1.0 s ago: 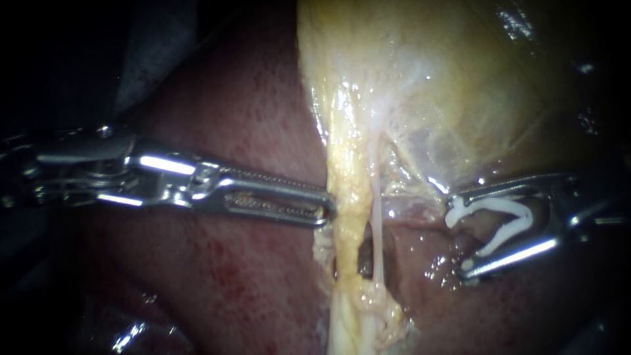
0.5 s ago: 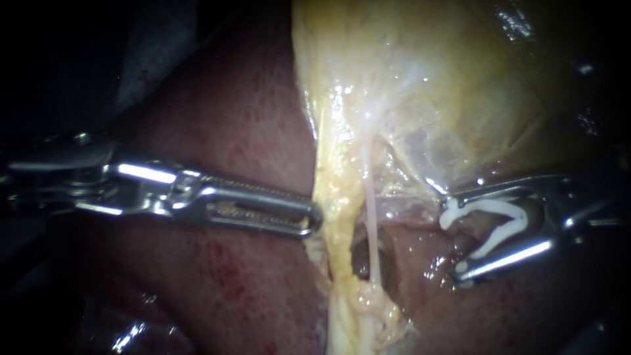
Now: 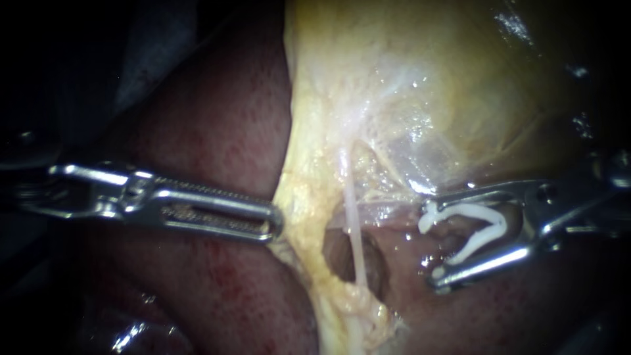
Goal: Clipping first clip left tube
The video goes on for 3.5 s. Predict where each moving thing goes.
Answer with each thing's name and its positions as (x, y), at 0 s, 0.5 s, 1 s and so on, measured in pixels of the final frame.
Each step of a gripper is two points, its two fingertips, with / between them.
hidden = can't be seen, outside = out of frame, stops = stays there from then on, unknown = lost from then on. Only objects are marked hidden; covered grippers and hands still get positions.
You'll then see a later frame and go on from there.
white surgical clip: (463, 238) (418, 250) (361, 286) (353, 281) (343, 286) (333, 293) (325, 300) (321, 304)
left gripper: (282, 219)/(277, 229) (284, 225)/(279, 235) (285, 228)/(280, 238) (287, 230)/(282, 240) (288, 230)/(283, 240) stops
right gripper: (423, 209)/(435, 286) (379, 226)/(385, 303) (328, 263)/(326, 335) (319, 258)/(321, 326) (310, 265)/(313, 328) (300, 276)/(303, 333) (293, 289)/(295, 332) (290, 306)/(292, 322)

